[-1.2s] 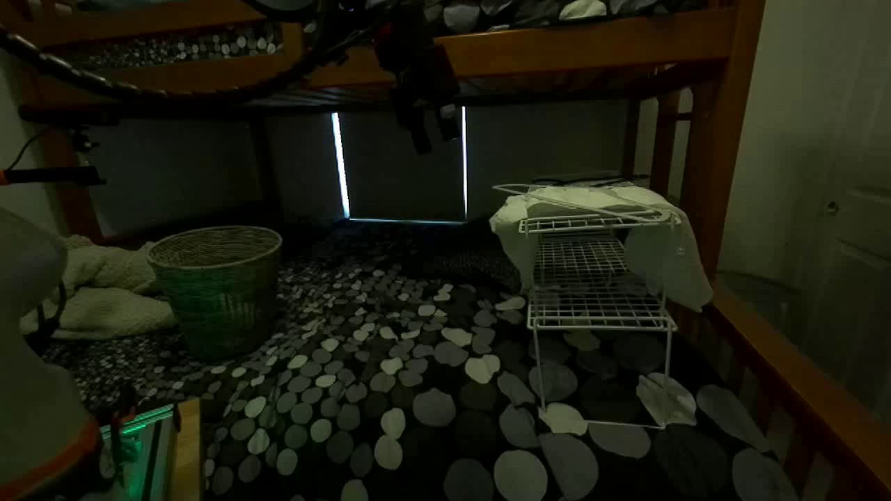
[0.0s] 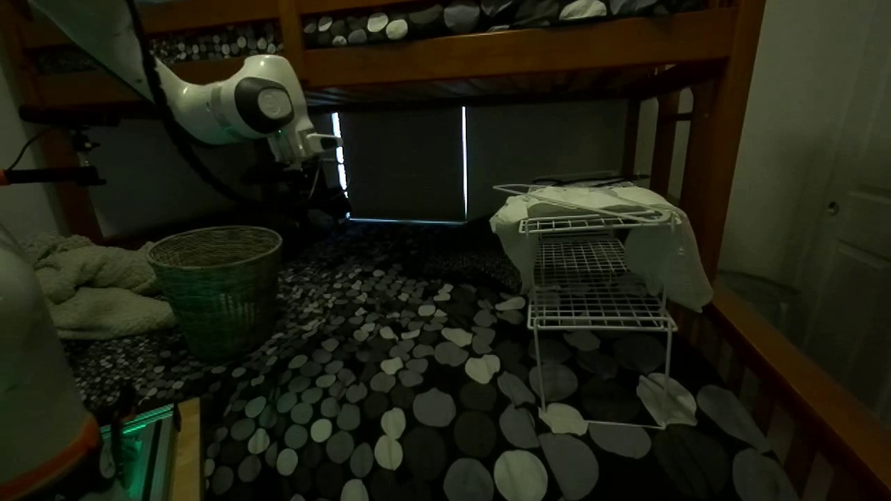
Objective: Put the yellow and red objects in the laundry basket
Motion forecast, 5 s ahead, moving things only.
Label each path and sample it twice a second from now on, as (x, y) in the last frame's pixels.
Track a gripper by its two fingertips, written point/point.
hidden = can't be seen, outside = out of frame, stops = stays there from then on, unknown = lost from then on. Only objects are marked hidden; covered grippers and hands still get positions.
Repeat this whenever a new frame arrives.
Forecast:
gripper: (343, 234)/(311, 236) (352, 284)/(318, 291) (357, 277)/(324, 284) (384, 270)/(357, 276) (386, 285)/(361, 292) (398, 297)/(383, 302) (396, 291)/(393, 292) (392, 261)/(389, 262) (353, 236)/(350, 237) (304, 199)/(301, 199) (248, 177)/(244, 177)

